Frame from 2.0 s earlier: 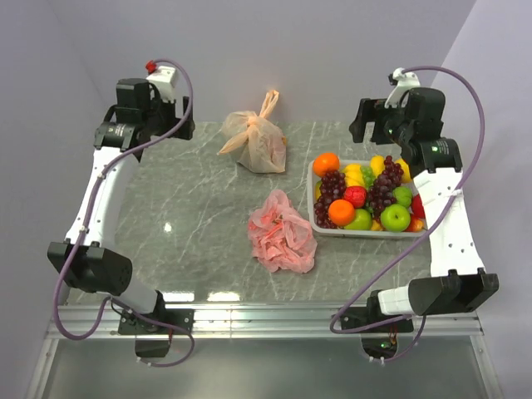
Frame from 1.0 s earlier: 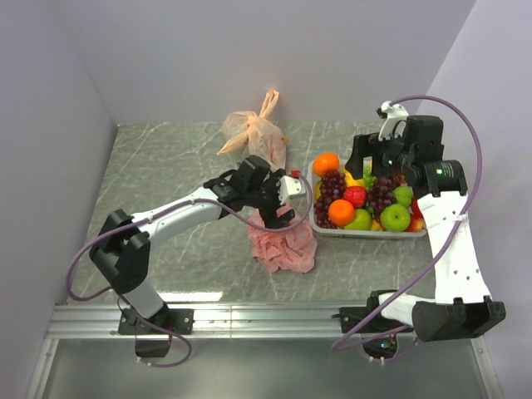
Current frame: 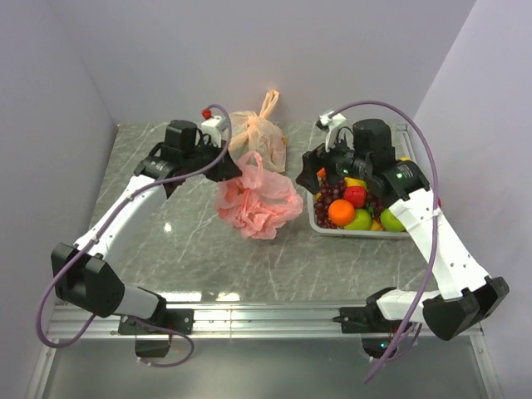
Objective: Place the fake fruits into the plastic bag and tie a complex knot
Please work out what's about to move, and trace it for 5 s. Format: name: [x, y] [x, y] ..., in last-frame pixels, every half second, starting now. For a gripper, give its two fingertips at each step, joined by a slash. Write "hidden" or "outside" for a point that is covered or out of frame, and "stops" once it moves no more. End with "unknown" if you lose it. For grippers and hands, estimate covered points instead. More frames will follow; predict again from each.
pink plastic bag: [258, 199] [258, 198] [259, 193] [260, 171] [258, 176] [248, 173] [239, 180] [233, 209] [219, 219] [218, 219] [221, 214]
robot's left gripper: [242, 173]/[242, 173] [239, 173]/[239, 173] [243, 181]/[243, 181] [208, 163]/[228, 168] [227, 192]/[242, 197] [203, 185]/[203, 185] [164, 195]/[164, 195] [185, 188]/[206, 207] [198, 180]/[220, 200] [198, 186]/[198, 186] [214, 188]/[214, 188]
robot's right gripper: [296, 180]/[318, 163] [263, 197]/[281, 170] [258, 179]/[262, 174] [269, 160]/[269, 160] [258, 167]/[258, 167] [281, 170]/[281, 170] [297, 177]/[297, 177] [267, 193]/[267, 193] [257, 196]/[257, 196] [257, 193]/[260, 190] [261, 167]/[266, 160]

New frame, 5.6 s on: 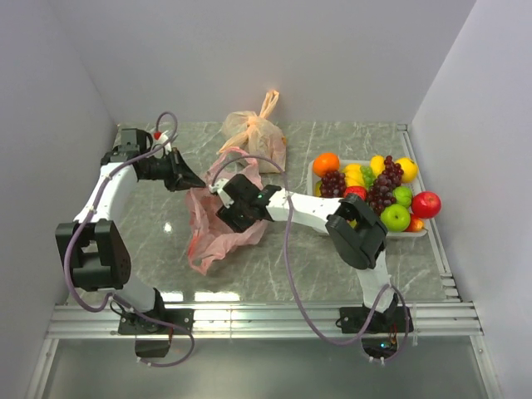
pink plastic bag: [225, 209] [232, 210] [235, 209] [235, 208] [235, 205] stops
red apple: [426, 204] [426, 204] [426, 204] [426, 204] [426, 204] [426, 204] [426, 204] [426, 204] [426, 204] [426, 205] [423, 179]
robot's left gripper: [205, 184]/[205, 184] [186, 191]/[201, 186] [186, 209]/[202, 206] [201, 202]/[201, 202] [202, 196]/[202, 196] stops
robot's right gripper: [235, 231]/[246, 218] [246, 231]/[259, 217] [240, 220]/[254, 207] [237, 205]/[254, 186] [334, 144]/[362, 133] [435, 179]/[471, 183] [435, 196]/[467, 202] [425, 191]/[454, 198] [416, 197]/[444, 204] [413, 203]/[437, 210] [409, 179]/[435, 182]

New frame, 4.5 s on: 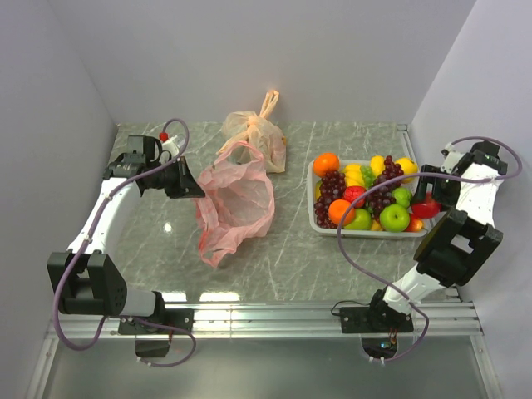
red apple: [426, 205] [423, 180] [280, 159] [236, 206] [231, 212] [235, 209] stops
dark purple grape bunch: [384, 186] [384, 186] [384, 186] [384, 186] [384, 186] [384, 186] [384, 187] [384, 188] [383, 189] [381, 178] [328, 177]
green apple: [395, 218] [395, 218] [395, 218] [395, 218] [395, 218] [395, 218] [395, 218] [394, 218] [393, 218] [385, 217] [384, 217]
robot's right gripper: [413, 203]/[437, 210] [409, 179]/[435, 182] [268, 169]/[285, 154] [220, 217]/[235, 196] [310, 155]/[334, 144] [389, 168]/[417, 169] [369, 183]/[394, 185] [372, 189]/[391, 191] [383, 183]/[383, 183] [384, 169]/[384, 169] [360, 151]/[360, 151]

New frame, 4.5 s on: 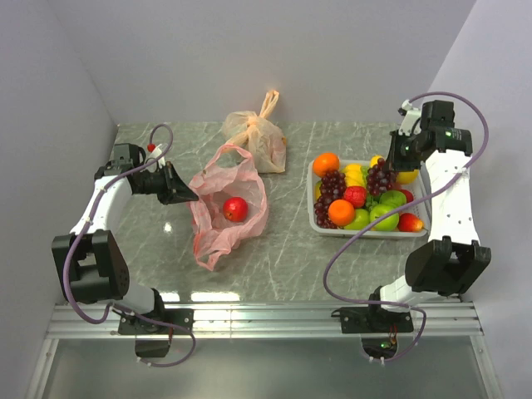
dark purple grape bunch: [381, 177] [325, 177] [269, 178] [224, 191] [220, 202] [219, 208] stops
round yellow lemon: [405, 170] [404, 170] [404, 170] [404, 170] [404, 170] [404, 170] [404, 170] [404, 171] [404, 171] [401, 166] [351, 153]
robot's right gripper: [384, 169]/[384, 169] [360, 151]/[360, 151] [281, 148]/[281, 148] [222, 182]/[222, 182] [210, 202]/[226, 192] [320, 140]/[341, 133] [402, 144]/[431, 145] [396, 161]/[423, 164] [393, 172]/[416, 174] [395, 170]/[417, 173] [337, 143]/[359, 136]

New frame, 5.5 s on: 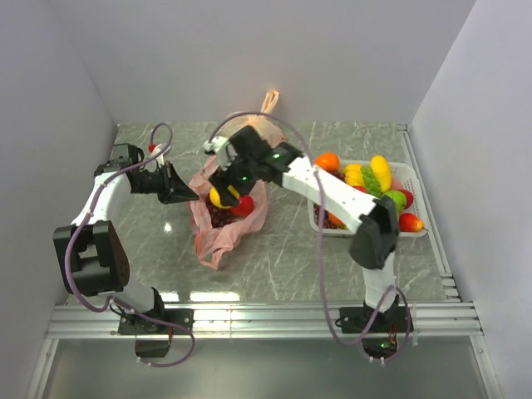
red apple: [241, 205] [246, 208] [250, 210] stops
round yellow lemon: [224, 196] [232, 193] [241, 190] stops
green apple: hidden hidden [384, 217] [384, 217] [384, 217] [384, 217] [382, 202] [330, 194] [239, 202] [217, 211] [218, 220]
robot's right gripper: [223, 203]/[235, 186] [217, 191]/[236, 174] [247, 179]/[266, 162] [359, 176]/[385, 169] [375, 218]/[402, 209] [369, 223]/[397, 214] [373, 219]/[397, 212] [324, 172]/[345, 160] [221, 201]/[235, 186] [226, 255]/[238, 235] [245, 201]/[263, 180]

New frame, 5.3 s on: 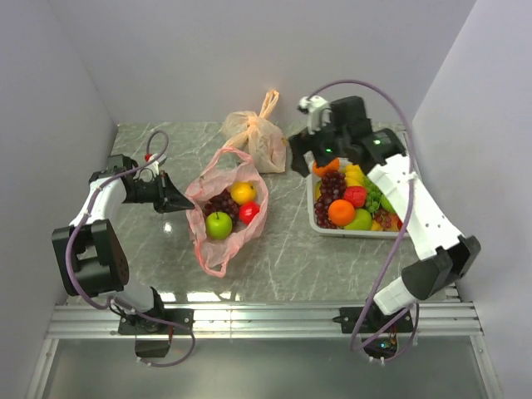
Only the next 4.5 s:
orange fruit: [342, 212] [341, 212] [341, 213] [339, 212] [294, 173] [235, 186] hidden hidden hidden hidden
robot's left gripper: [194, 206]/[194, 206] [194, 206]/[194, 206] [194, 204]/[194, 204] [194, 203]/[194, 203] [193, 196]/[193, 196] [193, 187]/[193, 187] stops
robot's right gripper: [291, 168]/[313, 152] [331, 212]/[354, 197] [330, 215]/[353, 201] [331, 222]/[352, 210] [296, 177]/[316, 163] [220, 202]/[234, 186] [201, 197]/[219, 182] [256, 180]/[274, 165] [373, 143]/[396, 139] [375, 162]/[397, 160]

